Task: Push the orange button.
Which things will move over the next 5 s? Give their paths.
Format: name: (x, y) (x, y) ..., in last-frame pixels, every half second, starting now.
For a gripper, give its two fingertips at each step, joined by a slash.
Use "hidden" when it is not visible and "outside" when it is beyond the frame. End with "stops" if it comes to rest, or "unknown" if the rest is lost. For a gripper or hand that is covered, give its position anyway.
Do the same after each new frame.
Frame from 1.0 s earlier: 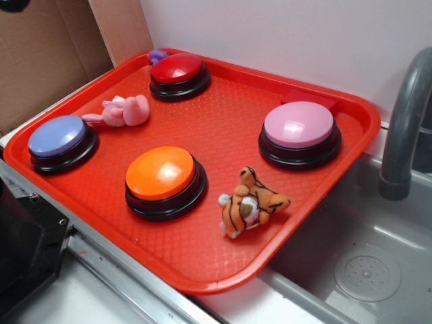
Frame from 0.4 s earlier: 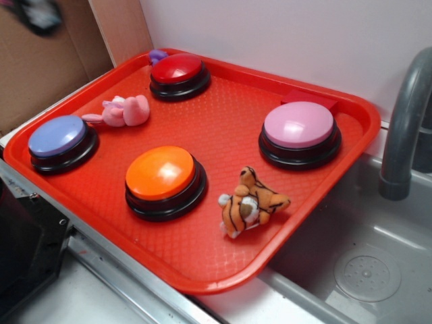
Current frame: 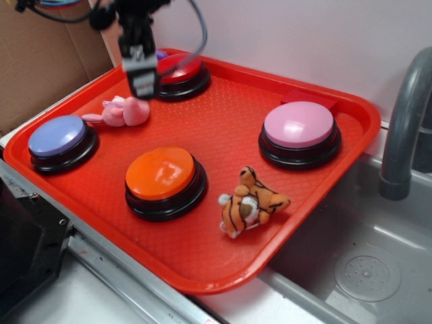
orange button with black base: (166, 183) (166, 183) (162, 184) (153, 186) (148, 187) (148, 187) (148, 187) (143, 187) (138, 186) (133, 186) (132, 186)
robot's right gripper: (147, 67)/(152, 98) (202, 111)/(178, 152) (208, 169)/(182, 206) (187, 166)/(161, 208) (176, 122)/(149, 168) (94, 156)/(77, 208) (91, 153)/(81, 197) (128, 149)/(123, 187) (168, 159)/(164, 199) (155, 152)/(149, 192) (130, 129)/(125, 169)

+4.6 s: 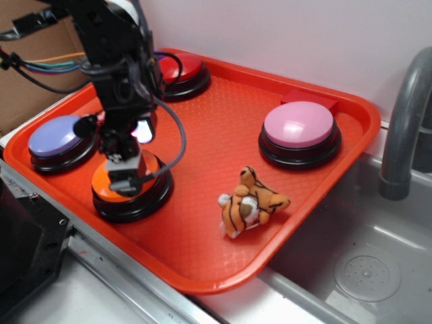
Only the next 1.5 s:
robot's right gripper: (152, 144)/(145, 185) (121, 128)/(117, 168) (92, 113)/(93, 149) (86, 115)/(87, 148)

